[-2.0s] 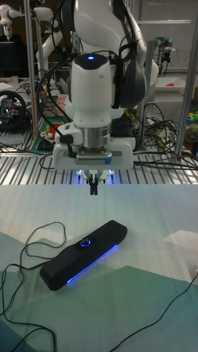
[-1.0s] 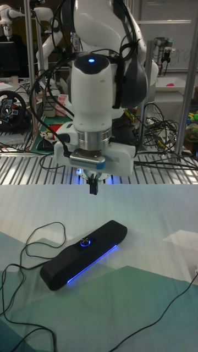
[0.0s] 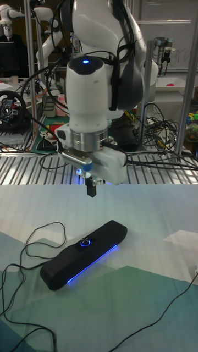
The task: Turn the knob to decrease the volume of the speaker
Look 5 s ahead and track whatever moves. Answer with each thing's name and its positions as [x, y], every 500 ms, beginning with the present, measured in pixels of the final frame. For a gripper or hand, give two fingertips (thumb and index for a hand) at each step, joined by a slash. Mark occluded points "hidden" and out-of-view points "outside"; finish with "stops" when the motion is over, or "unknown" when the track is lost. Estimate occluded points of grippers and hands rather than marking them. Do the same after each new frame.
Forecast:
black speaker: [84, 255] [81, 254] [78, 254] [73, 254] [63, 253] [54, 253] stops
blue-lit volume knob: [85, 242] [83, 241] [80, 241] [75, 241] [64, 241] [52, 241] stops
robot gripper: [90, 196]/[93, 197] [85, 201]/[87, 203] [80, 207]/[82, 208] [76, 212]/[77, 213] [76, 212]/[77, 214] [76, 213]/[77, 214] [67, 216]/[69, 217] [59, 219]/[60, 221] [59, 222]/[60, 224] [59, 226]/[60, 228] [59, 230]/[60, 232]
human hand: outside outside outside [112, 228]/[97, 216] [113, 224]/[102, 215] [114, 221]/[107, 214] outside outside outside outside outside

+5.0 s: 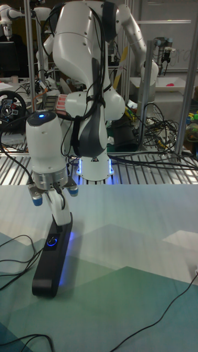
robot gripper: [59, 230]/[60, 232] [56, 232]/[57, 234] [53, 233]/[54, 235] [51, 234]/[51, 237] [48, 235]/[47, 237] [47, 234]/[46, 236] [47, 233]/[46, 235] [48, 234]/[47, 236] [49, 235]/[48, 237] [50, 235]/[49, 237] [51, 236]/[50, 238]

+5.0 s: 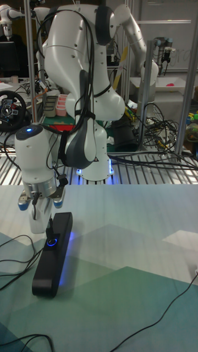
robot gripper: [51, 236]/[50, 238] [51, 233]/[49, 241] [52, 229]/[48, 244] [53, 225]/[47, 247] [53, 227]/[47, 248] [54, 229]/[47, 249] [54, 230]/[47, 250] [54, 230]/[47, 251] [54, 231]/[47, 251] [53, 233]/[48, 249] [53, 235]/[49, 245]

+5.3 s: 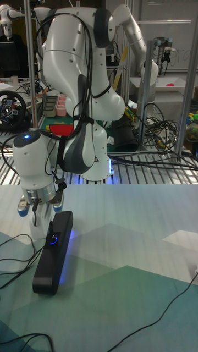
robot gripper: [52, 237]/[50, 242] [52, 237]/[51, 242] [52, 236]/[52, 242] [51, 236]/[52, 242] [50, 237]/[53, 242] [49, 237]/[54, 241] [49, 237]/[55, 241] [48, 237]/[55, 240] stops

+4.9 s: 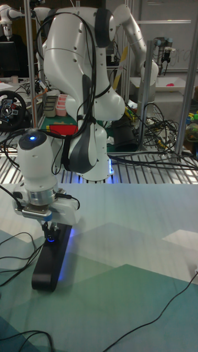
robot gripper: [47, 237]/[56, 239] [45, 237]/[58, 240] [44, 236]/[60, 240] [42, 236]/[62, 240] [40, 235]/[64, 241] [38, 235]/[66, 241] [39, 227]/[67, 234] [40, 220]/[69, 227] [43, 212]/[72, 218] [49, 203]/[77, 210] [50, 198]/[79, 205]

